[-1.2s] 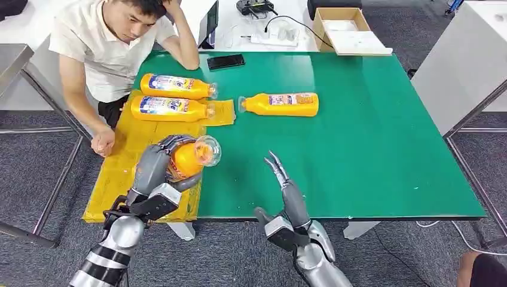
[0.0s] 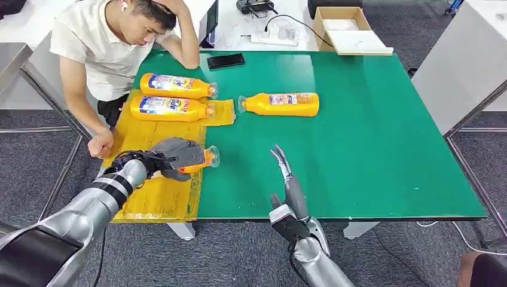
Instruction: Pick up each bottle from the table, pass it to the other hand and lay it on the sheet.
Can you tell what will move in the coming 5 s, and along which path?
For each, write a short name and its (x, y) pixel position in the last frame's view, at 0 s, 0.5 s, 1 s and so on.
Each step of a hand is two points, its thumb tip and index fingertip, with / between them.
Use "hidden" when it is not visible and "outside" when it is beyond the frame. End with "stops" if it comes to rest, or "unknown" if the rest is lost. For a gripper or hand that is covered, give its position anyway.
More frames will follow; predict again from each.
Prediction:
orange detergent bottle: (173, 161) (169, 165) (169, 165) (169, 165) (169, 165) (169, 165) (166, 159) (160, 147) (159, 139) (157, 132) (156, 128)
orange detergent bottle: (280, 105) (280, 105) (280, 105) (282, 106) (284, 120) (283, 165) (282, 169) (278, 164) (275, 153) (271, 142) (256, 141)
left robot hand: (189, 177)/(202, 148) (185, 188)/(199, 147) (203, 178)/(207, 131) (193, 174)/(173, 119) (184, 172)/(142, 111) (181, 171)/(130, 113) (187, 168)/(141, 112) (193, 169)/(155, 115) (188, 165)/(154, 120) (183, 160)/(152, 126) (197, 171)/(169, 135)
right robot hand: (273, 196)/(272, 151) (269, 200)/(265, 155) (273, 201)/(271, 157) (271, 203)/(278, 157) (275, 198)/(290, 151) (298, 181)/(309, 138) (300, 180)/(305, 144) (297, 178)/(300, 147) (291, 175)/(298, 142) (285, 172)/(296, 137) (268, 177)/(282, 138)
human hand on the left: (111, 147)/(105, 155) (111, 147)/(105, 155) (109, 150)/(104, 157) (182, 129)/(190, 129) (237, 125)/(255, 120) (222, 166)/(243, 161) (192, 165)/(213, 156) (161, 148)/(179, 133) (169, 111)/(183, 104) (178, 74)/(187, 75) (184, 53)/(190, 59)
human hand on the right: (167, 12)/(152, 2) (170, 15)/(151, 2) (169, 15)/(149, 2) (178, 9)/(165, 1) (186, 4)/(178, 0) (184, 3)/(177, 0) (181, 2)/(174, 0) outside outside outside outside

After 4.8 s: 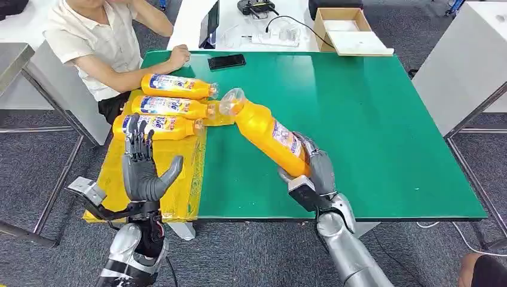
orange detergent bottle: (269, 136) (236, 149) (213, 165) (206, 174) (199, 178) (194, 184) (190, 185) (184, 178) (179, 170) (173, 173) (173, 174)
left robot hand: (180, 158)/(151, 129) (223, 191)/(196, 142) (235, 196)/(205, 147) (232, 197)/(213, 133) (220, 204)/(217, 145) (214, 206)/(207, 154) (208, 204)/(200, 159) (201, 194)/(200, 156) (194, 185)/(199, 154) (189, 186)/(196, 155) (189, 188)/(197, 150)
right robot hand: (281, 170)/(295, 134) (249, 187)/(264, 145) (229, 210)/(234, 158) (220, 216)/(225, 162) (214, 223)/(221, 159) (231, 228)/(240, 163) (253, 227)/(265, 163) (283, 217)/(299, 158) (313, 207)/(333, 152) (310, 202)/(327, 150) (307, 202)/(323, 151)

